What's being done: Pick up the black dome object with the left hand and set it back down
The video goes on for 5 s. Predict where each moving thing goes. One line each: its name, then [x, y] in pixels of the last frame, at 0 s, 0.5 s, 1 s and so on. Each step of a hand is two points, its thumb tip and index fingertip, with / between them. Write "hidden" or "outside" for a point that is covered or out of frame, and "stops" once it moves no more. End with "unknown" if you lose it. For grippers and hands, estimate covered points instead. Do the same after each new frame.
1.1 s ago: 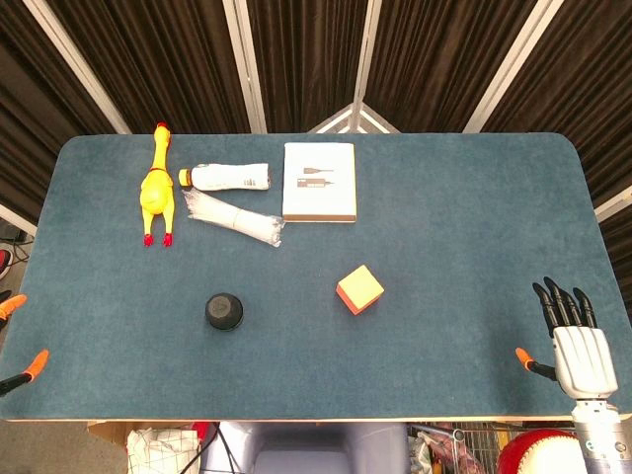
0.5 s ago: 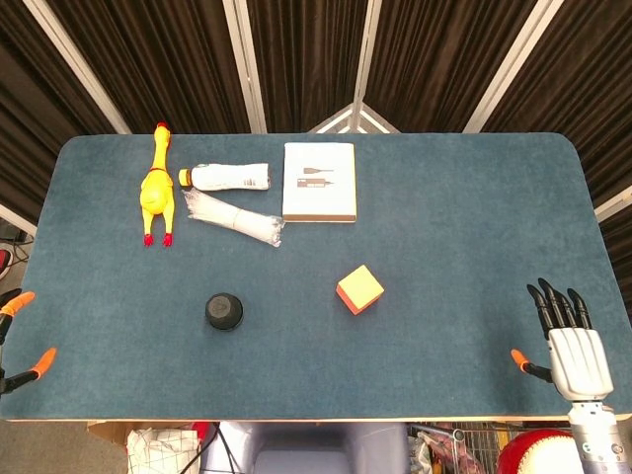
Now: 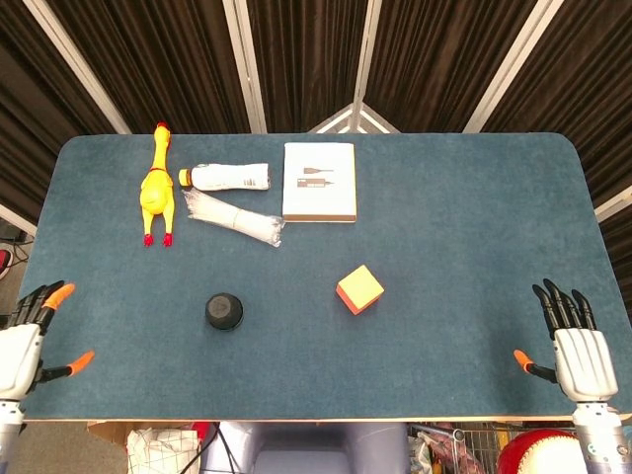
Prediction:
black dome: [224, 311] [224, 311] [224, 311] [224, 311] [224, 311] [224, 310] [220, 301] [196, 290] [163, 273] [148, 260] [161, 278]
left hand: [93, 353]/[74, 285] [160, 344]/[150, 281] [204, 346]/[199, 286] [223, 337]/[215, 279] [233, 337]/[226, 279] [232, 334]/[226, 278] [228, 322]/[222, 270] [207, 311]/[200, 263] [179, 295]/[168, 247] [168, 284]/[154, 234] [176, 298]/[167, 255]
right hand: [515, 351]/[534, 285] [510, 352]/[527, 286] [512, 353]/[531, 287] [513, 352]/[531, 286] [512, 351]/[531, 285] [510, 353]/[528, 287] [509, 354]/[526, 288] stops

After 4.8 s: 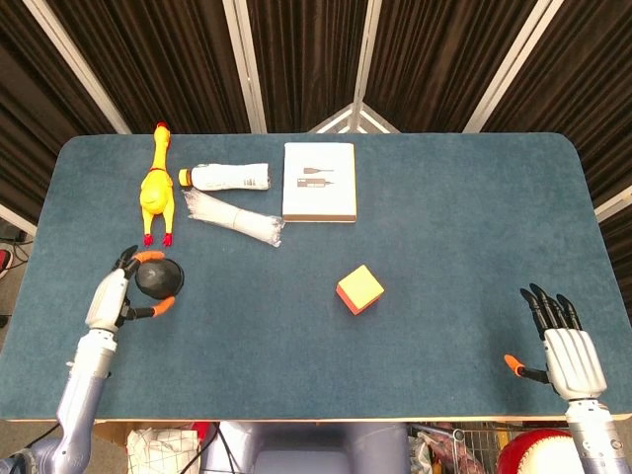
black dome: [159, 277] [164, 279] [170, 280] [178, 287] [189, 292] [201, 295] [201, 297] [201, 297] [197, 293] [213, 276] [225, 284]
left hand: [174, 297]/[164, 255] [179, 300]/[171, 255] [187, 305]/[178, 255] [193, 310]/[185, 261] [199, 312]/[195, 271] [207, 314]/[205, 274] [207, 311]/[205, 266] [207, 312]/[205, 266] [200, 305]/[197, 263] [215, 288]/[212, 249] [229, 295]/[228, 259]

